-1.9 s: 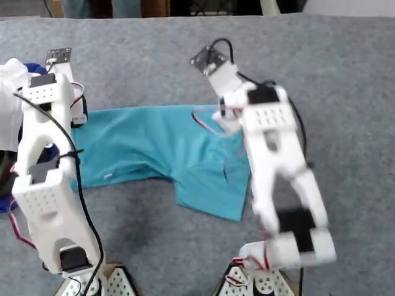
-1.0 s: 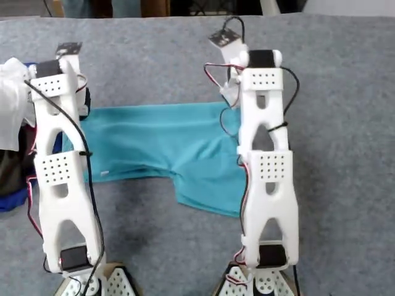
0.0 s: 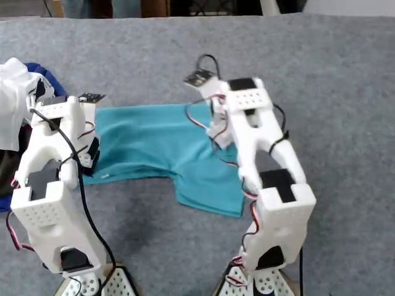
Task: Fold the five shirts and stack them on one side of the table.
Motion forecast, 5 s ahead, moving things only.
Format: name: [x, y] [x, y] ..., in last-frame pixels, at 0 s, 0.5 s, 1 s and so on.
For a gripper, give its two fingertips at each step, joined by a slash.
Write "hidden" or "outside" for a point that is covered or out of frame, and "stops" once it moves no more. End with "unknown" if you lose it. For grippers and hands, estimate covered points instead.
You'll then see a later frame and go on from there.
left gripper: [93, 167]/[87, 171] [82, 165]/[75, 168] [72, 138]/[66, 141] [71, 134]/[66, 138] [71, 131]/[66, 134] [79, 128]/[74, 131] [78, 131]/[72, 134] [73, 135]/[67, 138] [69, 139]/[63, 142] [66, 167]/[60, 170] [65, 172]/[59, 176]
right gripper: [225, 147]/[231, 144] [242, 157]/[247, 154] [246, 151]/[251, 148] [252, 145]/[258, 141] [259, 138]/[264, 135] [251, 127]/[257, 124] [249, 128]/[255, 126] [248, 133]/[254, 130] [248, 138]/[254, 134] [224, 198]/[227, 189] [218, 211]/[220, 203]

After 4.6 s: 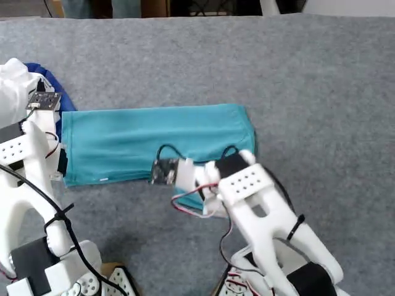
teal shirt: [167, 152] [167, 152] [167, 152] [166, 150] [163, 147] [157, 143] stops
right gripper: [219, 210]/[222, 200] [218, 211]/[220, 203] [216, 212]/[218, 206] [216, 201]/[217, 195] [212, 175]/[213, 170] [202, 139]/[204, 134] [199, 122]/[202, 116] [210, 117]/[217, 110] [234, 129]/[244, 121] [239, 135]/[251, 128] [237, 135]/[246, 131]

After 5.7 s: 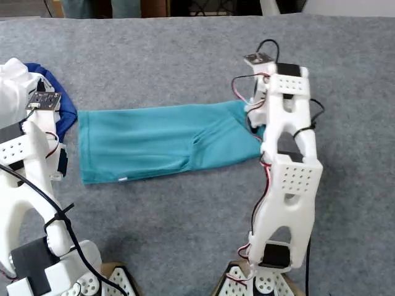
teal shirt: [172, 140] [182, 139] [186, 138] [186, 138] [186, 138] [186, 138] [190, 138] [203, 136] [221, 133] [230, 130] [233, 129]
left gripper: [65, 172]/[59, 176] [76, 155]/[68, 157] [88, 140]/[77, 140] [97, 143]/[82, 141] [106, 146]/[86, 143] [106, 145]/[95, 144] [114, 141]/[109, 141] [154, 130]/[150, 130] [216, 120]/[212, 118] [250, 121]/[245, 119] [261, 124]/[256, 122]
right gripper: [255, 131]/[260, 129] [266, 121]/[273, 120] [276, 114]/[284, 113] [297, 118]/[304, 118] [318, 122]/[325, 123] [314, 124]/[320, 126] [327, 115]/[334, 117] [352, 117]/[358, 120] [371, 122]/[376, 125] stops

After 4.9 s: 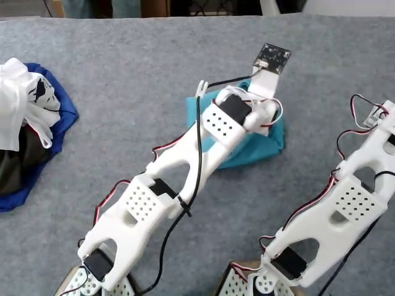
left gripper: [264, 127]/[259, 125] [248, 113]/[242, 111] [233, 99]/[225, 98] [191, 97]/[182, 96] [110, 111]/[102, 112] [99, 146]/[92, 147] [109, 154]/[103, 155] [112, 154]/[106, 155] [130, 144]/[124, 145] [161, 128]/[154, 129] [188, 116]/[181, 116]
right gripper: [373, 123]/[379, 126] [373, 121]/[378, 124] [372, 119]/[378, 122] [337, 115]/[343, 117] [250, 109]/[256, 107] [232, 114]/[238, 111] [225, 116]/[231, 113] [243, 125]/[250, 123] [258, 136]/[264, 134] [266, 145]/[272, 144] [271, 155]/[277, 154]

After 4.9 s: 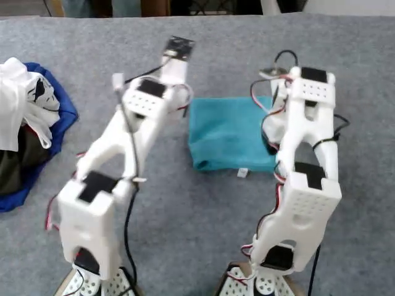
left gripper: [185, 115]/[178, 115] [199, 118]/[194, 118] [207, 120]/[202, 120] [209, 122]/[204, 121] [204, 116]/[199, 116] [204, 110]/[199, 110] [206, 126]/[201, 126] [199, 153]/[194, 152] [198, 169]/[193, 169] [199, 173]/[194, 174] [203, 176]/[197, 177]
right gripper: [272, 152]/[278, 152] [268, 165]/[274, 164] [276, 153]/[282, 153] [279, 154]/[286, 154] [284, 148]/[290, 148] [293, 116]/[299, 115] [289, 104]/[295, 103] [279, 104]/[285, 103] [274, 107]/[280, 106] [274, 110]/[280, 109] [273, 112]/[279, 111]

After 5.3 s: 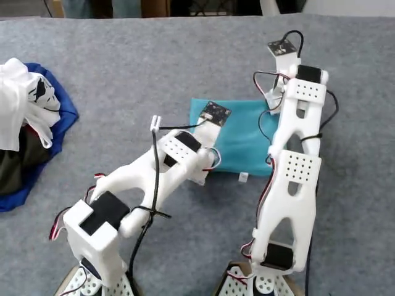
left gripper: [205, 178]/[199, 179] [206, 167]/[201, 167] [208, 165]/[203, 165] [209, 170]/[205, 170] [189, 135]/[183, 135] [162, 121]/[155, 121] [140, 128]/[134, 129] [136, 130]/[130, 131] stops
right gripper: [273, 113]/[279, 112] [273, 113]/[279, 112] [273, 113]/[279, 112] [273, 113]/[279, 112] [292, 96]/[298, 95] [333, 99]/[339, 101] [316, 153]/[322, 155] [293, 165]/[300, 167] [273, 163]/[281, 165] [264, 162]/[272, 164] [262, 161]/[270, 162]

